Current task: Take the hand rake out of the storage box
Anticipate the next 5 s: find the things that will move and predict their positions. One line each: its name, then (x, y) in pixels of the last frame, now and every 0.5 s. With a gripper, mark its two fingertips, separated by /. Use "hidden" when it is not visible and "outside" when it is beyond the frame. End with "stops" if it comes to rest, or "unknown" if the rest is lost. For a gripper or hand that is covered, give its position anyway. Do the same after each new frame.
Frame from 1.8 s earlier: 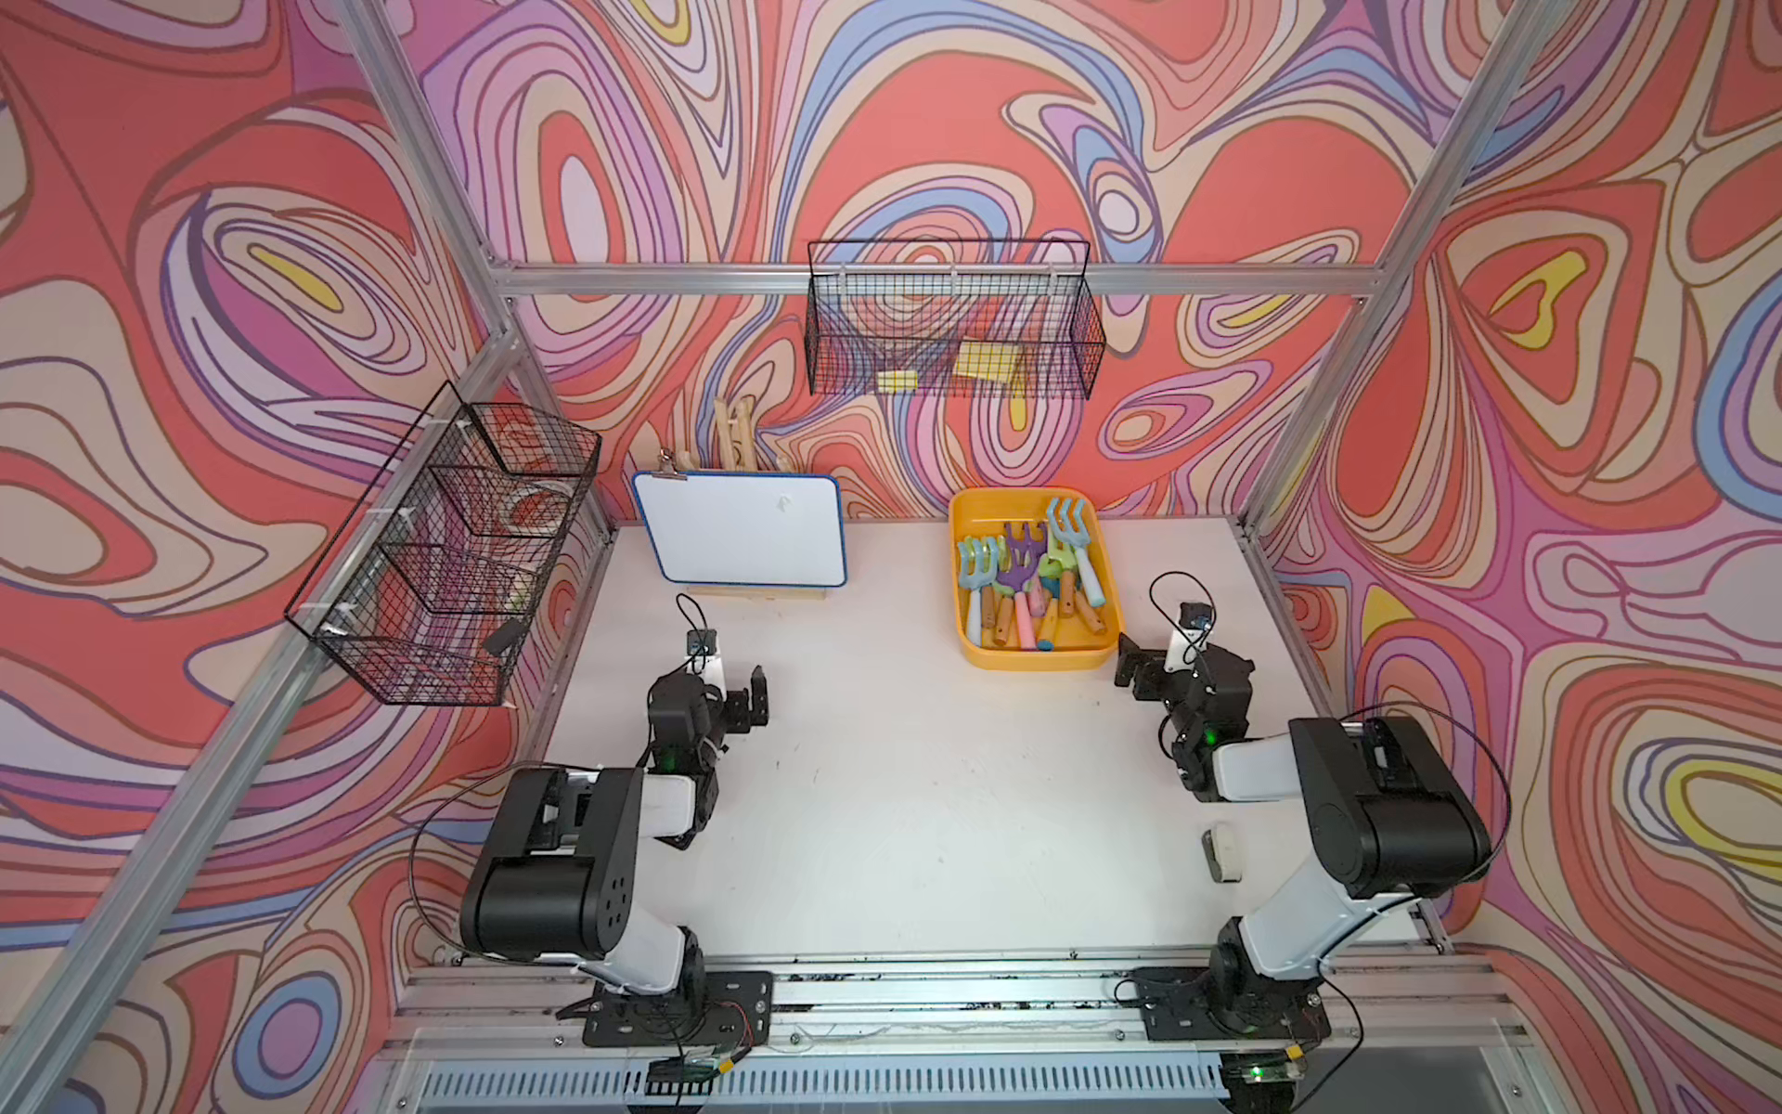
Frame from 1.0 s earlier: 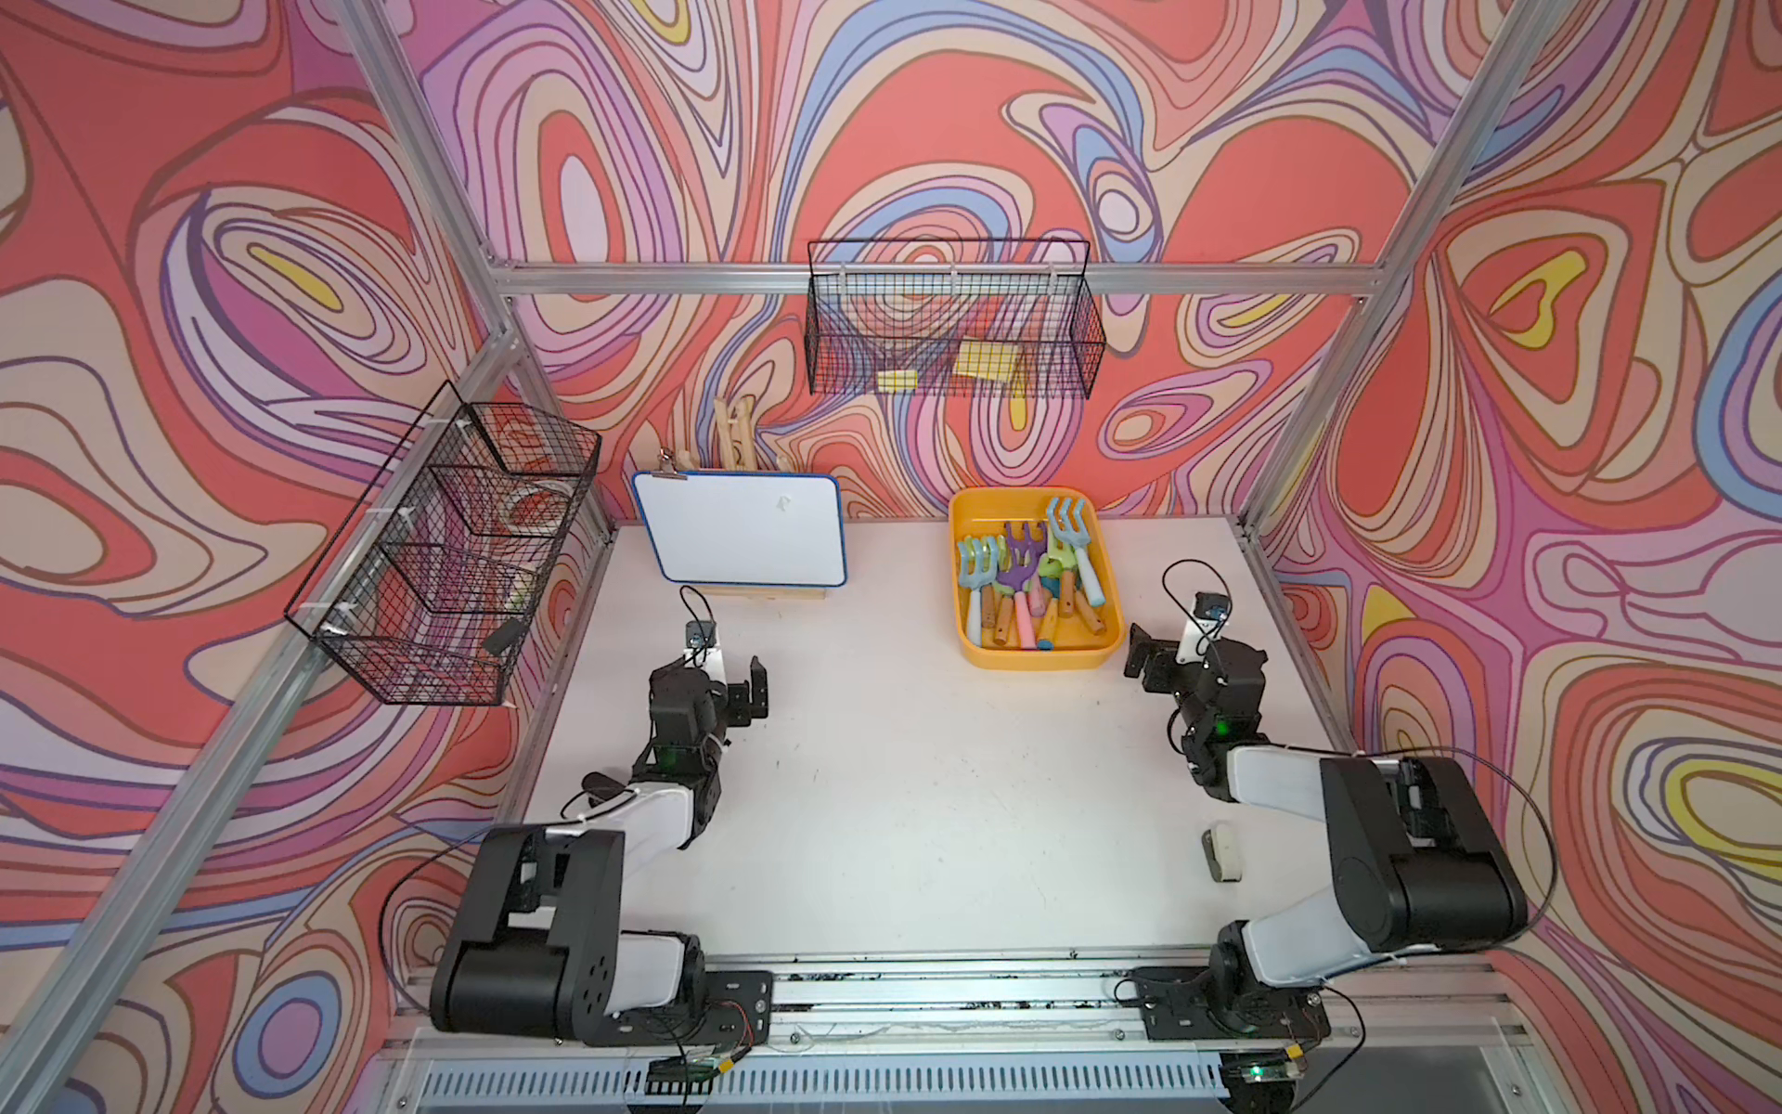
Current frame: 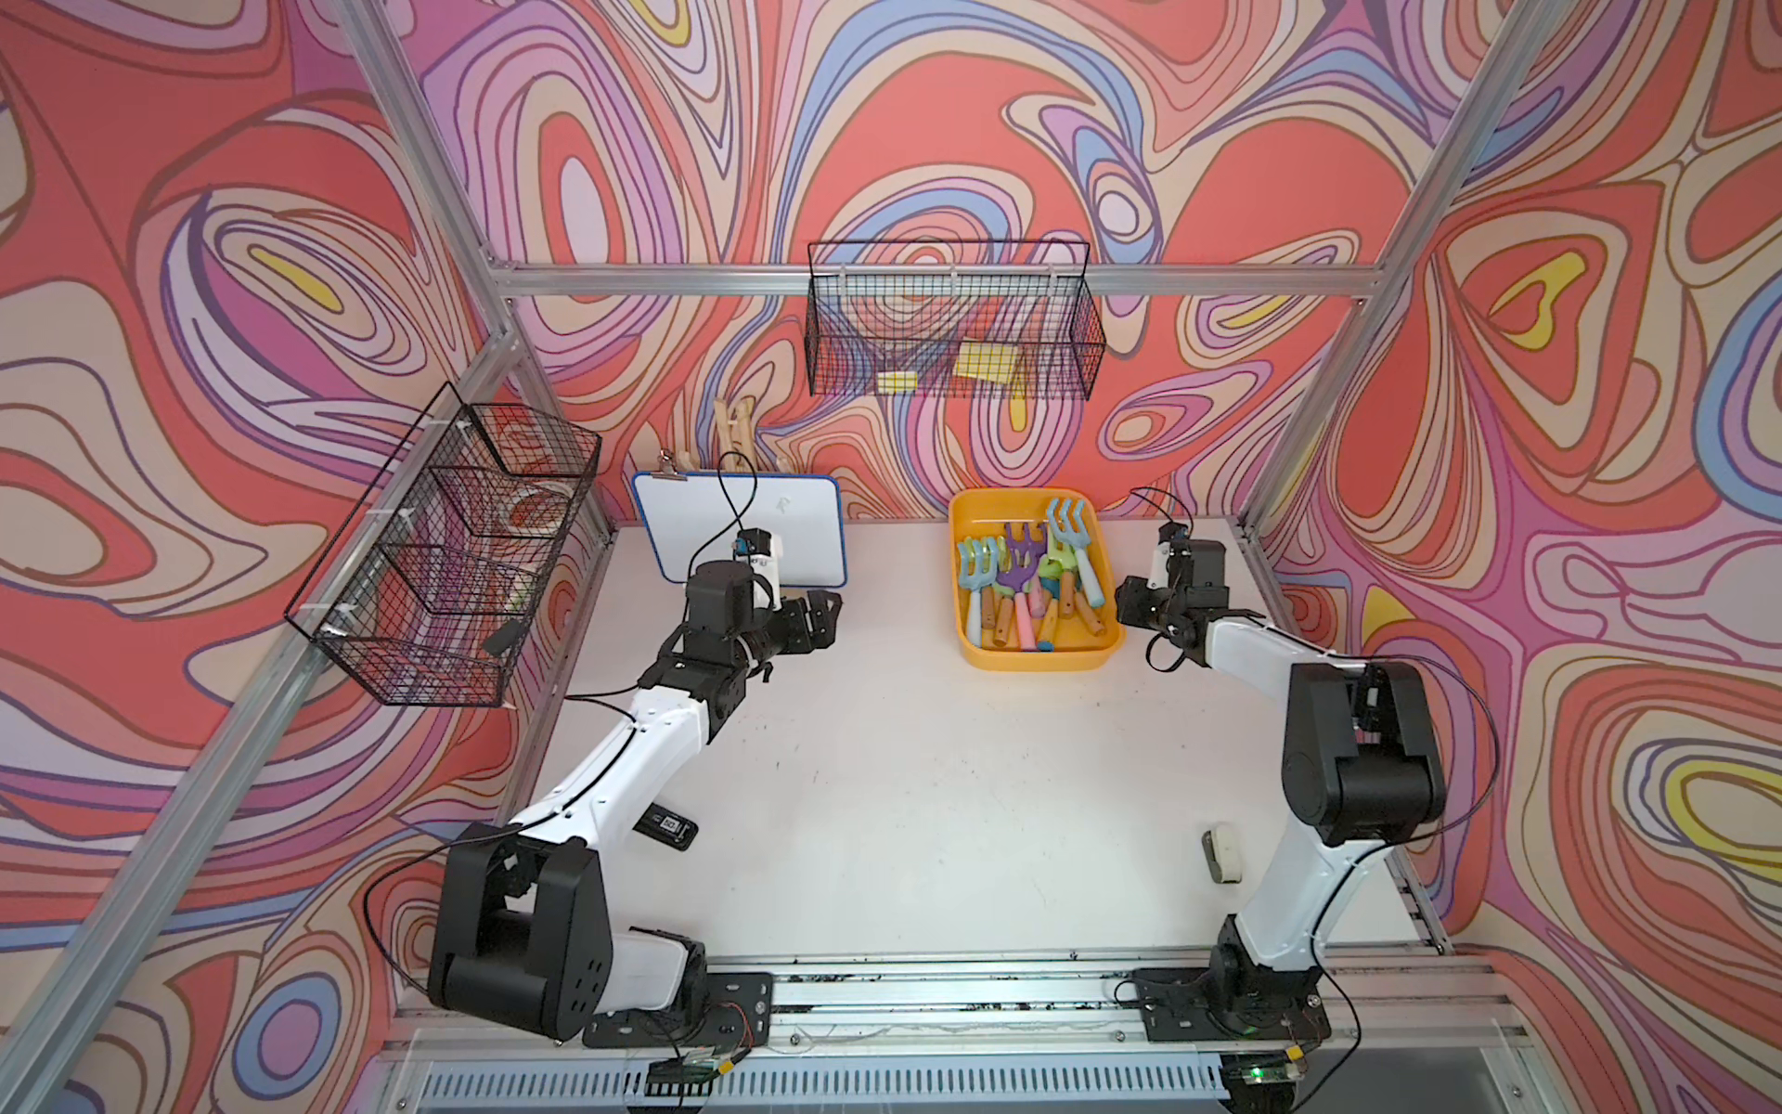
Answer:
yellow storage box: (1030, 576) (1030, 576) (1030, 576) (1029, 579) (1026, 588) (1017, 632) (982, 677) (947, 716) (955, 738) stops
light blue hand rake: (1075, 549) (1075, 549) (1075, 549) (1074, 551) (1071, 559) (1064, 601) (1032, 643) (1002, 680) (1011, 696) stops
green hand rake with wooden handle: (1075, 579) (1075, 579) (1075, 579) (1074, 582) (1071, 591) (1064, 635) (1032, 678) (1002, 716) (1011, 732) stops
purple hand rake with pink handle: (1019, 596) (1019, 596) (1019, 596) (1017, 600) (1012, 610) (1003, 657) (968, 705) (933, 746) (938, 769) stops
robot's left gripper: (789, 603)/(840, 599) (793, 619)/(842, 616) (797, 622)/(842, 619) (800, 630)/(844, 627) (800, 629)/(843, 626) (803, 628)/(846, 626) (804, 622)/(846, 620) (805, 622)/(846, 620) (804, 625)/(845, 622) (803, 631)/(844, 628) (805, 679)/(863, 675)
robot's right gripper: (1116, 592)/(1140, 596) (1109, 576)/(1128, 579) (1101, 583)/(1113, 584) (1100, 588)/(1105, 588) (1095, 601)/(1100, 603) (1088, 646)/(1093, 648) (1047, 697)/(1052, 699) (1026, 729)/(1031, 731) (1038, 747)/(1043, 749) (1045, 752)/(1053, 754) (1029, 716)/(1082, 724)

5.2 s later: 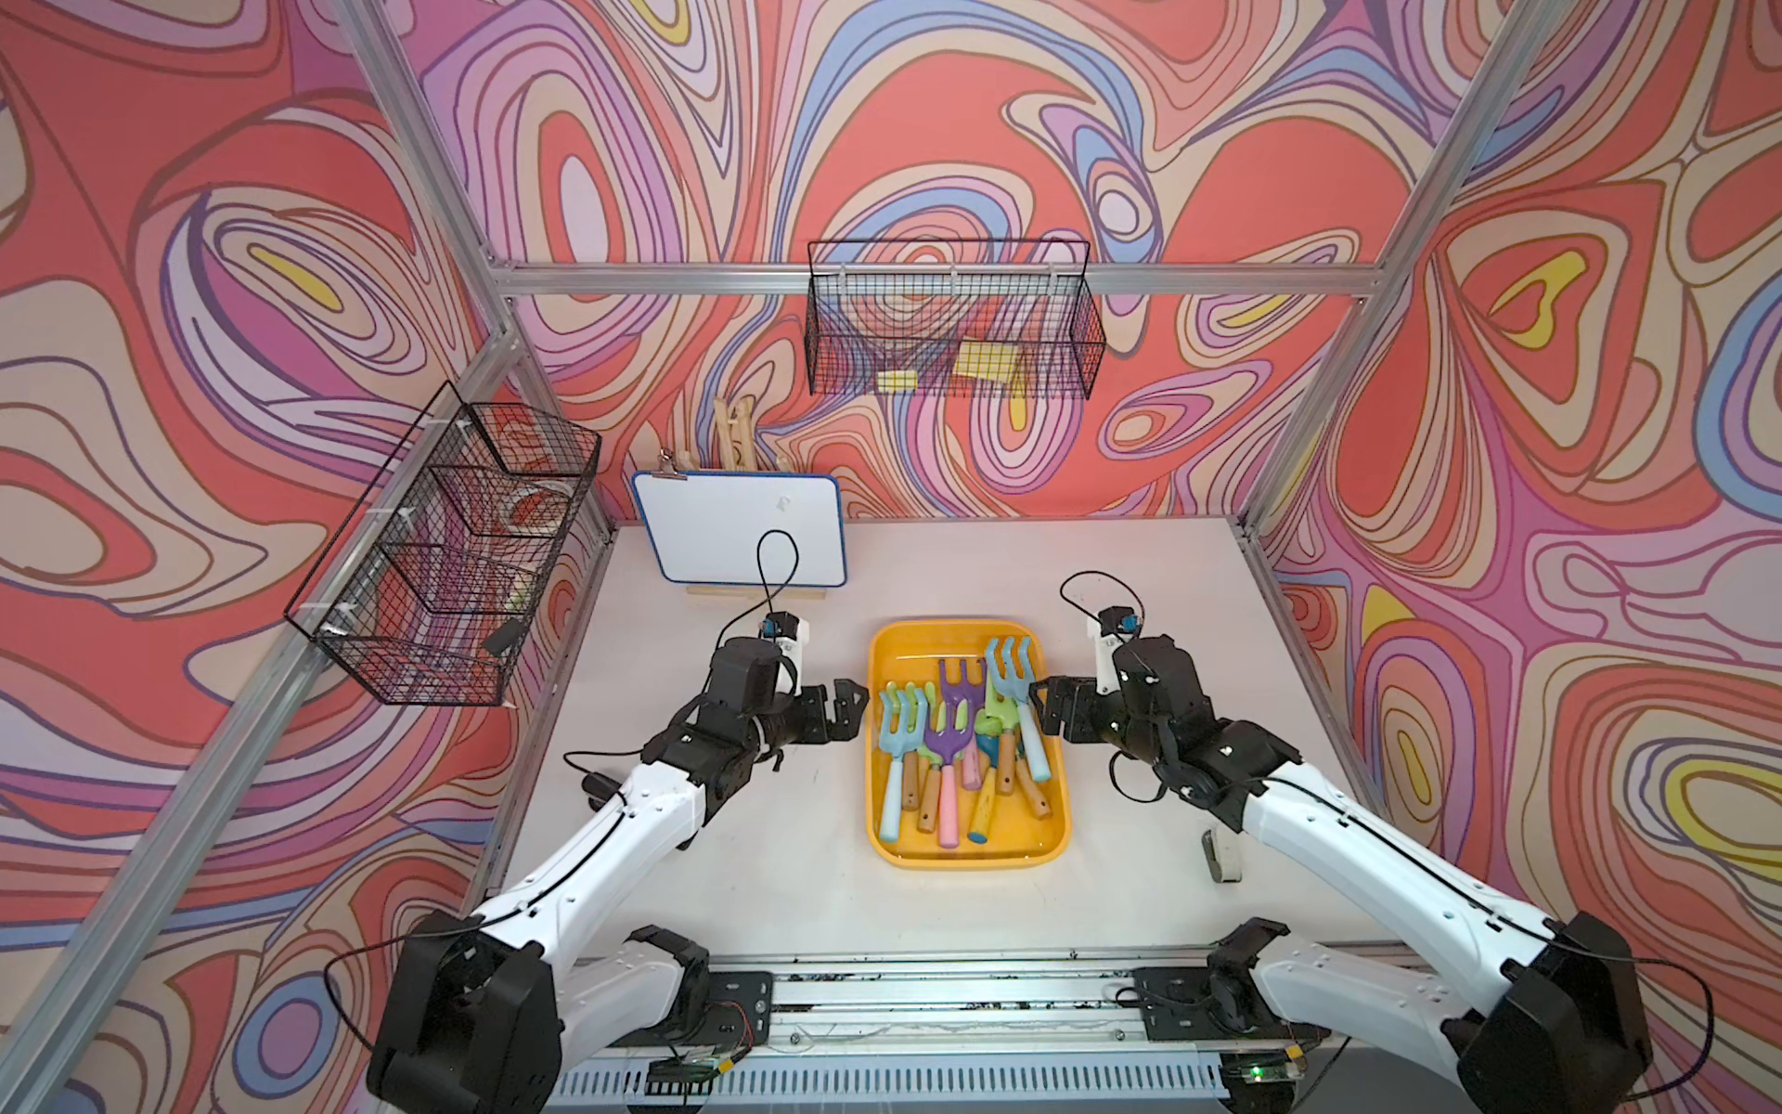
light blue hand rake: (1019, 702) (1019, 702) (1019, 702) (1016, 705) (1013, 707) (1009, 701) (1025, 657) (1046, 630) (1064, 621) (1083, 613) (1081, 632)
robot's left gripper: (806, 697)/(867, 696) (814, 724)/(864, 727) (818, 724)/(864, 730) (820, 724)/(865, 730) (822, 725)/(867, 732) (824, 726)/(869, 733) stops
robot's right gripper: (1030, 689)/(1085, 690) (1007, 699)/(1038, 692) (998, 728)/(1028, 718) (1014, 733)/(1036, 725) (1014, 738)/(1031, 731) (1012, 733)/(1027, 727) (1027, 707)/(1043, 702) (1042, 661)/(1059, 656) (1047, 640)/(1065, 635) (1086, 642)/(1104, 639) (1083, 672)/(1100, 670)

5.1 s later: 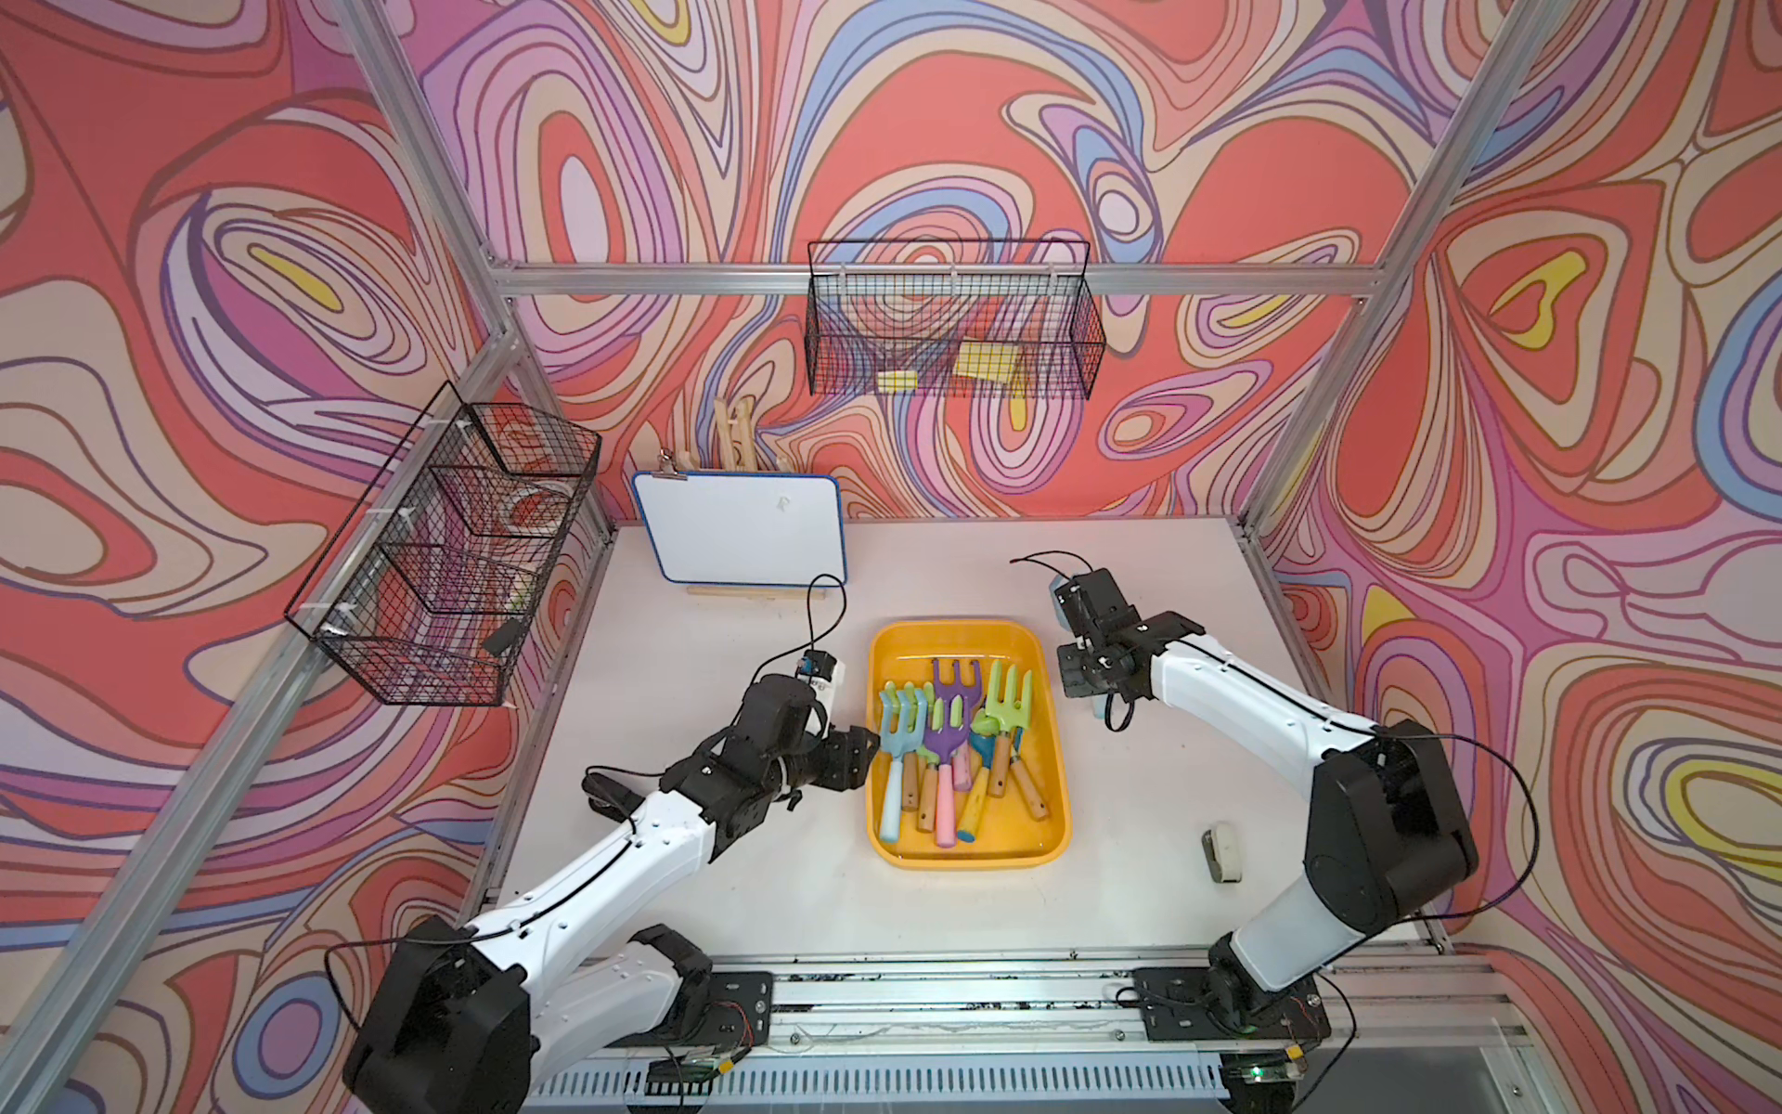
light blue hand rake: (1078, 641) (1071, 660) (1071, 664) stops
robot's left gripper: (835, 733)/(878, 742) (836, 733)/(879, 742) (837, 734)/(880, 743) (838, 735)/(881, 744) (840, 736)/(883, 745) (841, 736)/(884, 746) (838, 716)/(888, 727) (877, 702)/(920, 715) (929, 736)/(963, 754) (969, 733)/(1008, 757) (972, 744)/(1010, 768)
robot's right gripper: (1083, 671)/(1100, 668) (1072, 695)/(1088, 693) (1076, 687)/(1091, 685) (1075, 696)/(1091, 694) (1074, 701)/(1089, 698) (1063, 700)/(1097, 695) (1059, 659)/(1124, 654) (1052, 652)/(1101, 649) (1081, 636)/(1122, 637) (1082, 632)/(1124, 634) (1103, 628)/(1148, 634)

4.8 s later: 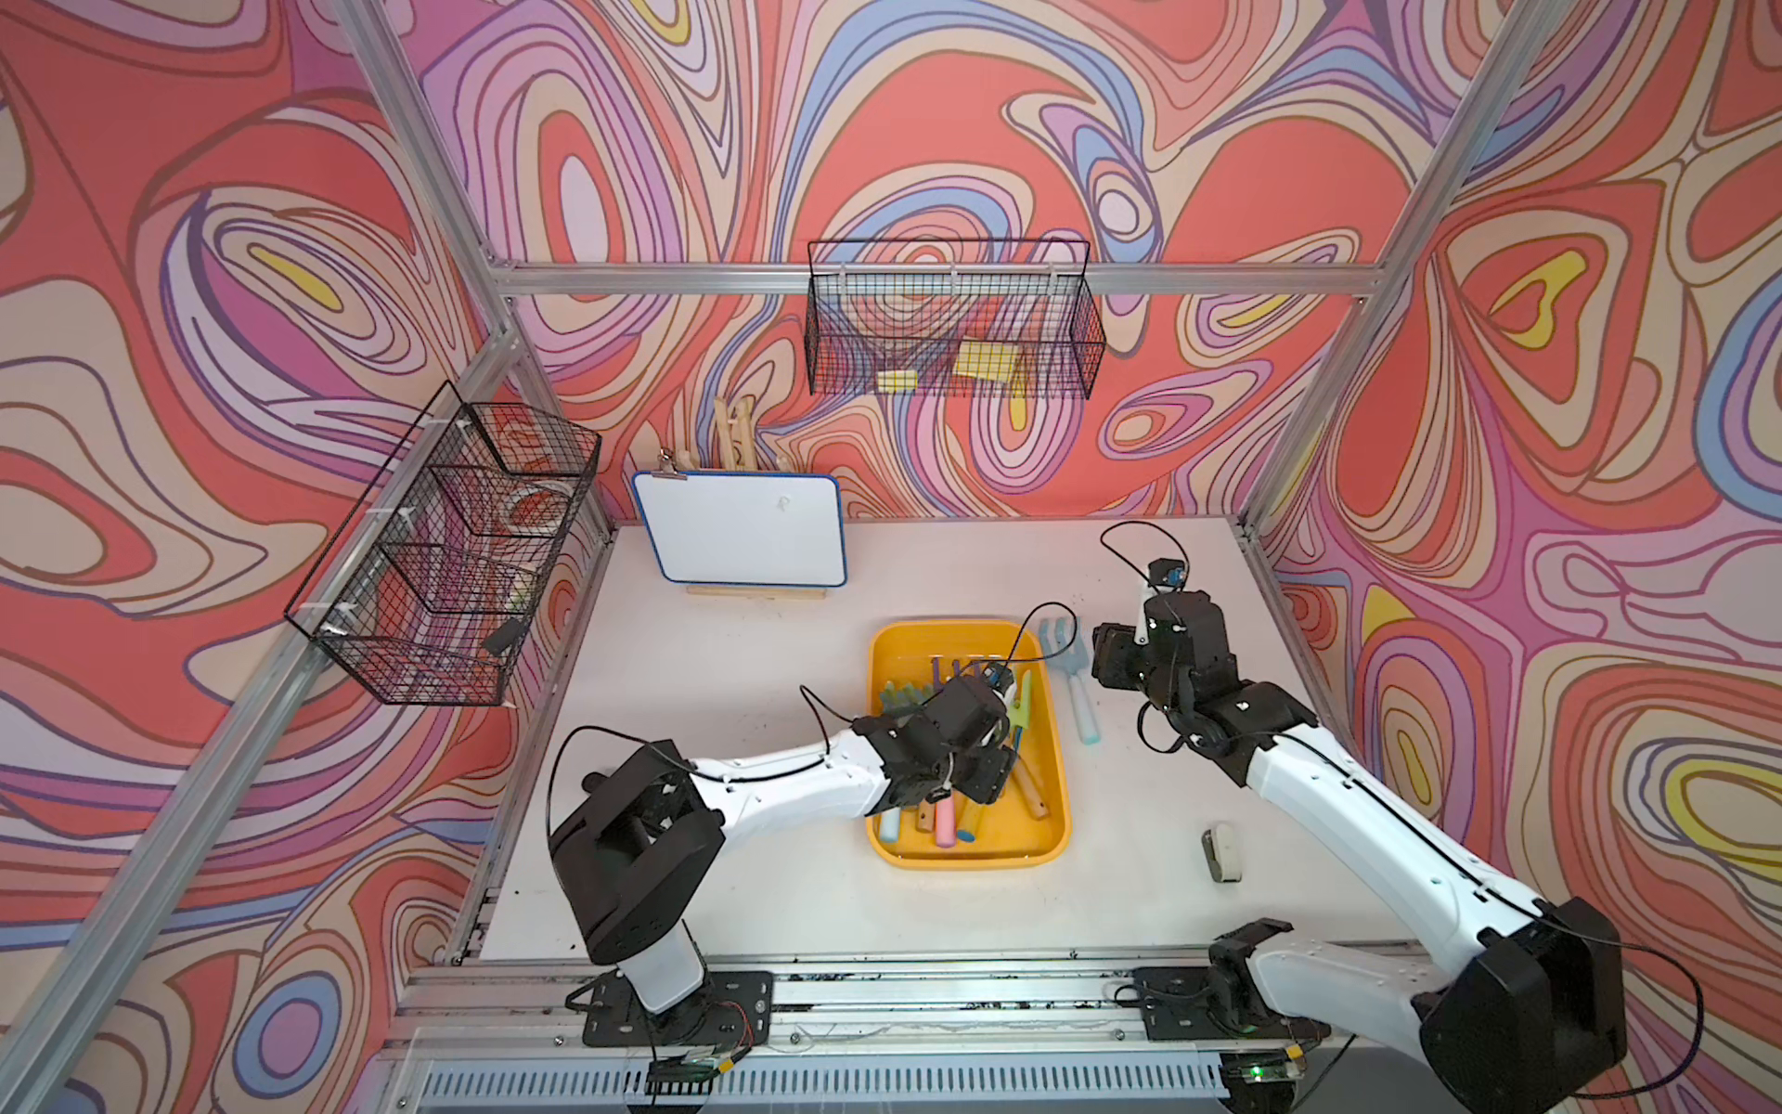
green hand rake with wooden handle: (1019, 738) (1019, 738) (1019, 738) (1019, 738) (1019, 738) (1025, 735) (1011, 719) (933, 660) (872, 632) (842, 632) (822, 643)
robot's left gripper: (971, 741)/(1010, 765) (973, 745)/(1011, 769) (980, 757)/(1013, 778) (992, 764)/(1014, 778) (995, 761)/(1019, 776) (998, 760)/(1007, 766) (984, 744)/(995, 752) (915, 695)/(928, 701) (856, 677)/(869, 681) (827, 671)/(841, 674) (810, 675)/(823, 678)
robot's right gripper: (1094, 633)/(1138, 637) (1106, 626)/(1149, 633) (1105, 626)/(1148, 632) (1103, 626)/(1145, 632) (1101, 627)/(1144, 632) (1099, 627)/(1142, 633) (1091, 628)/(1143, 635) (1060, 644)/(1124, 652) (1040, 657)/(1101, 666) (1028, 672)/(1086, 681) (1008, 660)/(1060, 668)

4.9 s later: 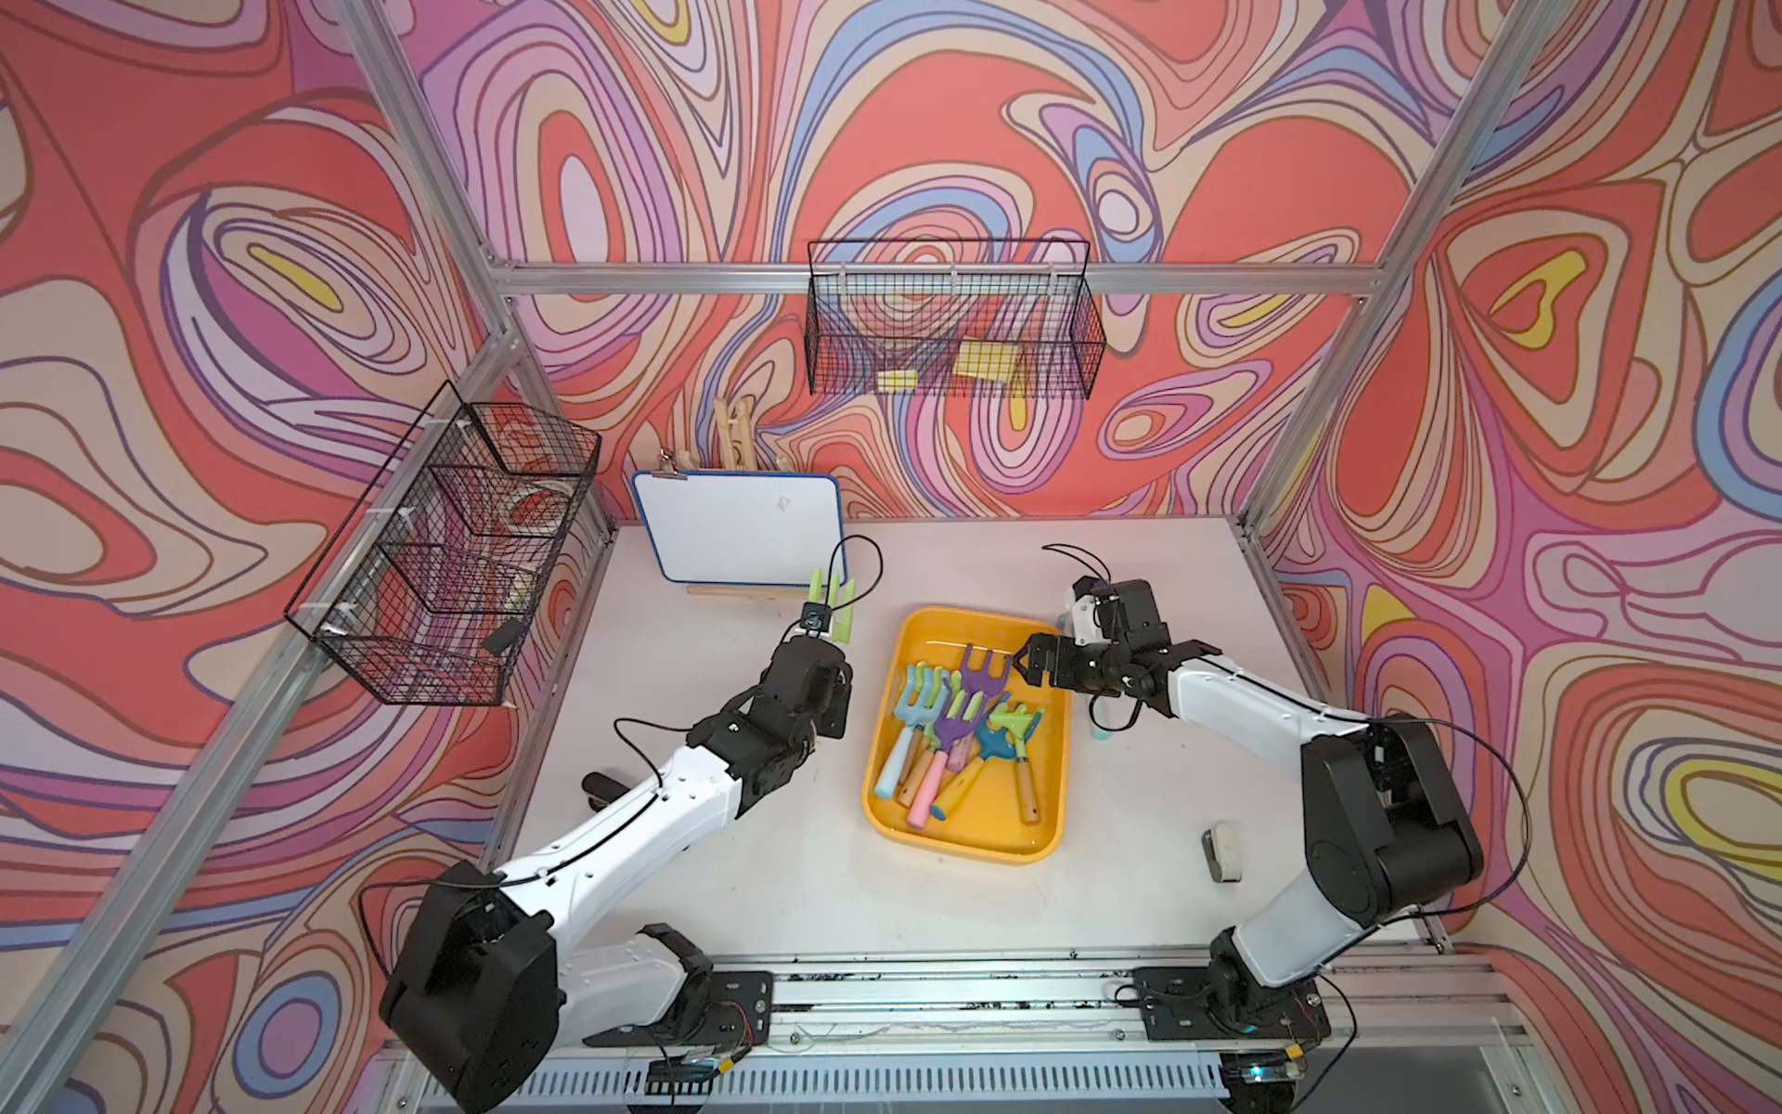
green hand rake with wooden handle: (824, 641) (817, 658) (824, 686) (826, 689) (827, 693) (798, 685) (753, 676) (734, 679) (723, 685) stops
robot's left gripper: (812, 674)/(826, 677) (795, 683)/(808, 685) (801, 669)/(811, 670) (808, 712)/(839, 715) (815, 716)/(832, 718) (791, 707)/(805, 709) (732, 689)/(747, 690) (713, 698)/(728, 699) (705, 703)/(720, 704) stops

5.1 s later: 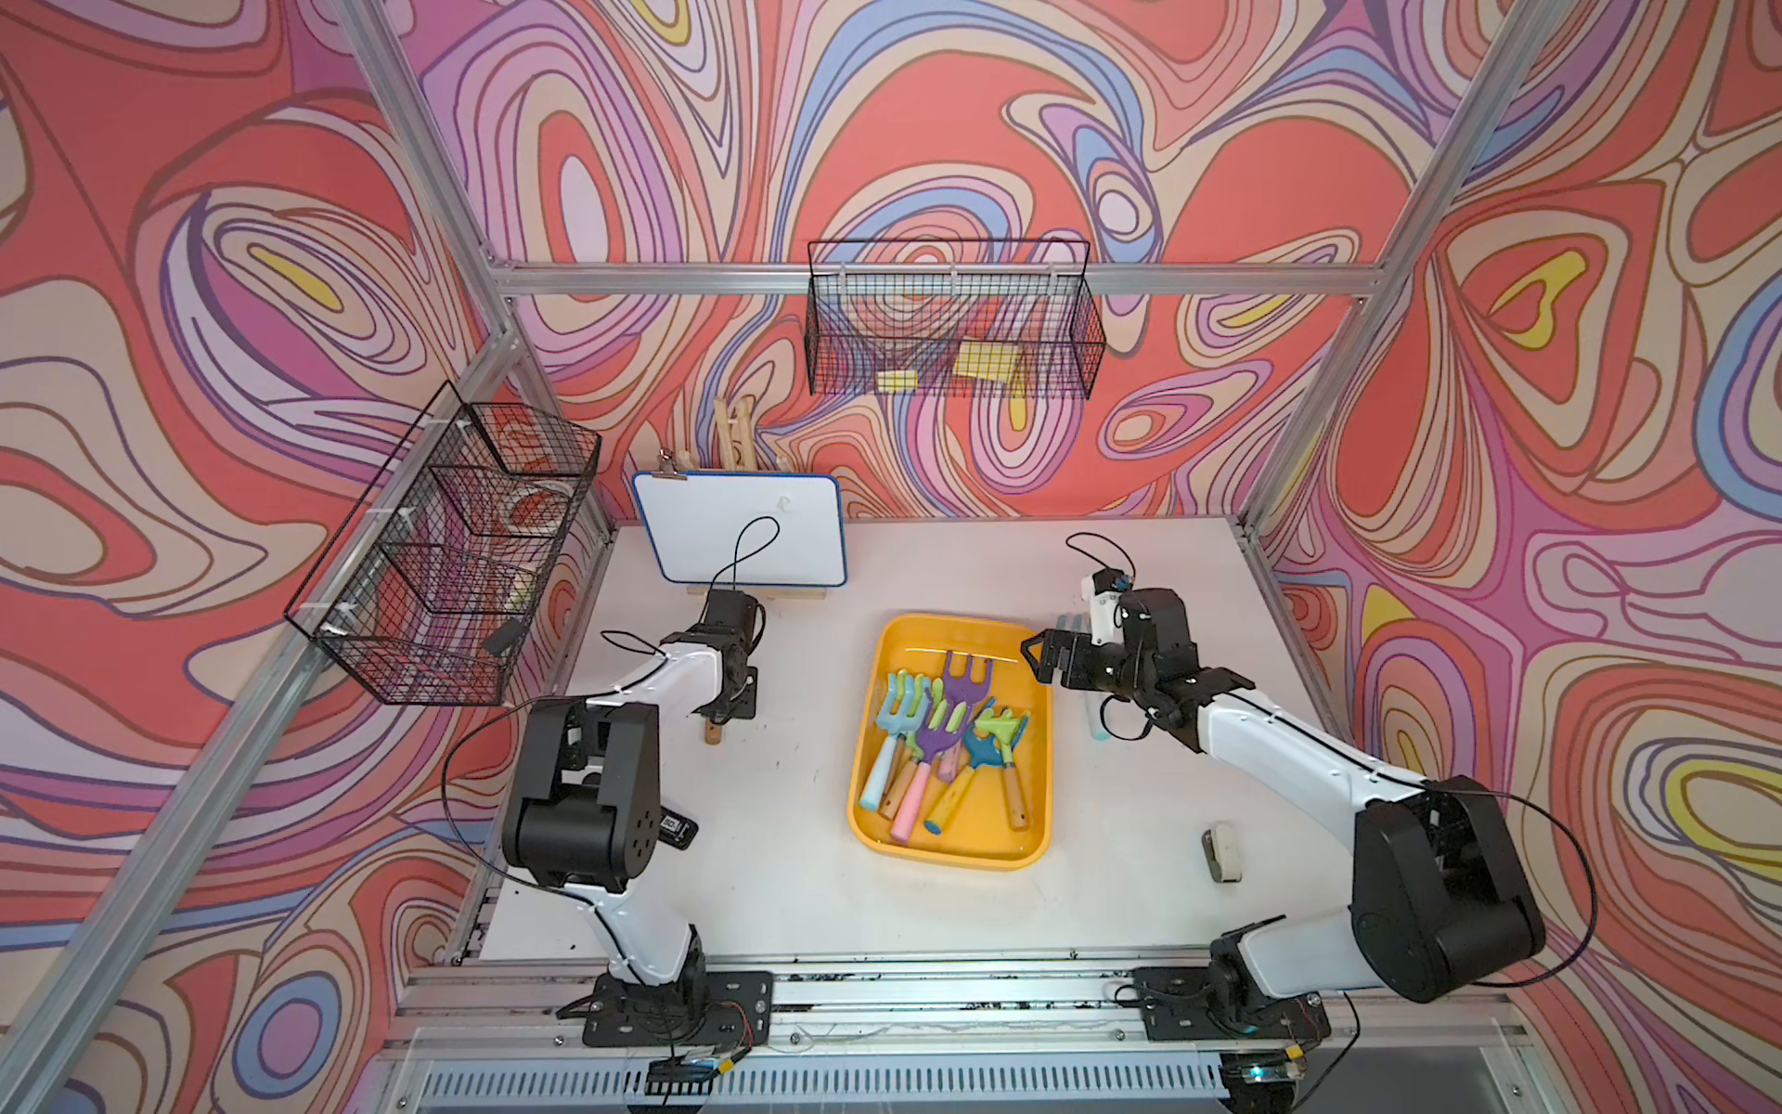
robot's left gripper: (693, 701)/(735, 702) (716, 678)/(763, 680) (804, 670)/(843, 680) (873, 708)/(905, 724) (872, 728)/(904, 748) (866, 735)/(896, 757) (866, 733)/(897, 756) (871, 742)/(899, 765) (876, 754)/(906, 779) (890, 769)/(897, 775) (880, 760)/(891, 769)

